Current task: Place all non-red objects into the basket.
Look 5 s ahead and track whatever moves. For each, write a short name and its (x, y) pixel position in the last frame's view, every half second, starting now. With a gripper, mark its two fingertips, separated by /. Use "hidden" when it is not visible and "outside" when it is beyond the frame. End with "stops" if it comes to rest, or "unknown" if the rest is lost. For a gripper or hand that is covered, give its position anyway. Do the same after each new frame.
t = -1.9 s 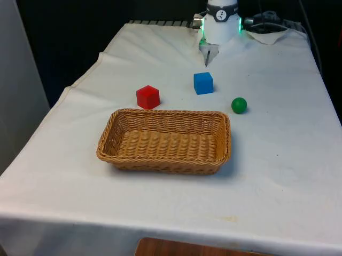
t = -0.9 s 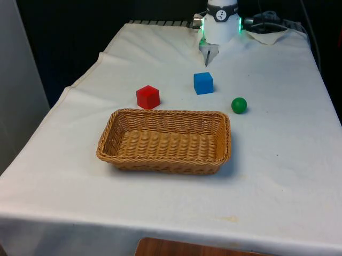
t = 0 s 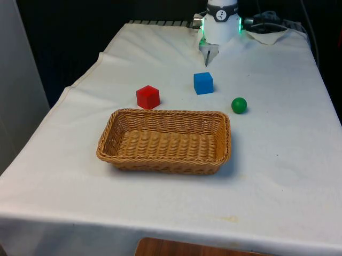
gripper: outside outside outside outside (176, 20)/(211, 16) (180, 36)/(213, 33) (184, 49)/(215, 45) (189, 62)/(220, 58) (192, 68)/(223, 63) (193, 71)/(223, 67) (192, 75)/(222, 71)

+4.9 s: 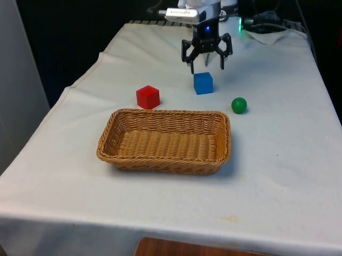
blue cube: (203, 83) (203, 83) (203, 83) (203, 83) (203, 79) (204, 73) (204, 60) (204, 50) (201, 47) (197, 52) (193, 59)
gripper: (193, 74)/(223, 69) (190, 82)/(220, 78) (191, 85)/(219, 82) (191, 89)/(217, 86) (193, 86)/(215, 83) (195, 80)/(214, 78) (195, 68)/(215, 65) (194, 58)/(214, 55) (192, 57)/(213, 53) (187, 61)/(208, 58) (182, 68)/(204, 64)

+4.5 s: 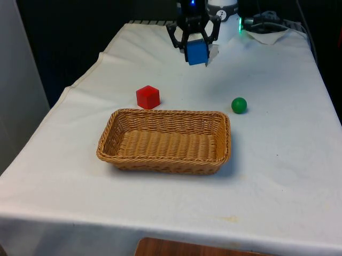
blue cube: (197, 52) (193, 59) (188, 65) (184, 72) (181, 83) (178, 97) (171, 111) (161, 124) (152, 137) (152, 138) (152, 140)
gripper: (187, 61)/(208, 58) (182, 68)/(204, 64) (177, 74)/(200, 71) (172, 82)/(196, 79) (169, 93)/(194, 90) (166, 108)/(191, 104) (160, 121)/(185, 118) (150, 133)/(175, 130) (141, 145)/(166, 142) (137, 132)/(167, 129) (133, 119)/(169, 115)

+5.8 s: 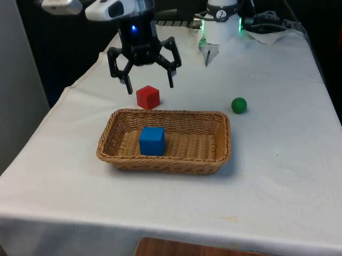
gripper: (130, 93)/(172, 87) (140, 74)/(181, 66) (154, 57)/(194, 49) (160, 50)/(200, 42) (166, 42)/(206, 35) (175, 37)/(215, 30) (187, 33)/(227, 27) (200, 31)/(239, 26) (216, 39)/(255, 34) (228, 52)/(266, 47) (233, 71)/(270, 66)

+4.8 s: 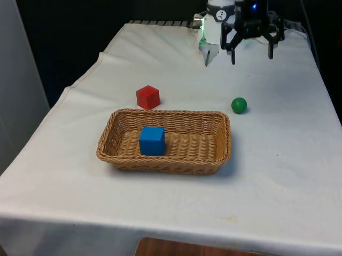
gripper: (234, 64)/(271, 58) (233, 82)/(269, 77) (230, 95)/(266, 92) (229, 104)/(263, 102) (229, 110)/(261, 108) (233, 112)/(255, 111) (235, 113)/(253, 113) (230, 112)/(258, 111) (227, 111)/(260, 109) (227, 108)/(259, 106) (232, 109)/(254, 108)

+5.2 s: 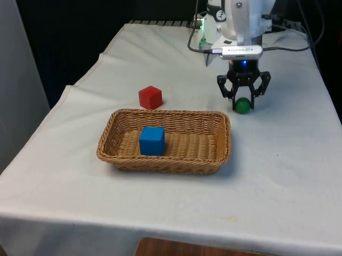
green ball: (243, 106) (241, 88) (236, 85) (232, 82) (226, 87) (215, 104) (200, 119) (201, 127) (201, 135) (201, 143) (200, 147)
gripper: (234, 109)/(252, 109) (231, 93)/(251, 92) (226, 90)/(247, 89) (222, 87)/(243, 86) (216, 93)/(237, 91) (204, 109)/(226, 108) (190, 125)/(212, 123) (185, 128)/(213, 126) (181, 131)/(215, 130) (177, 129)/(216, 129) (177, 114)/(218, 112)

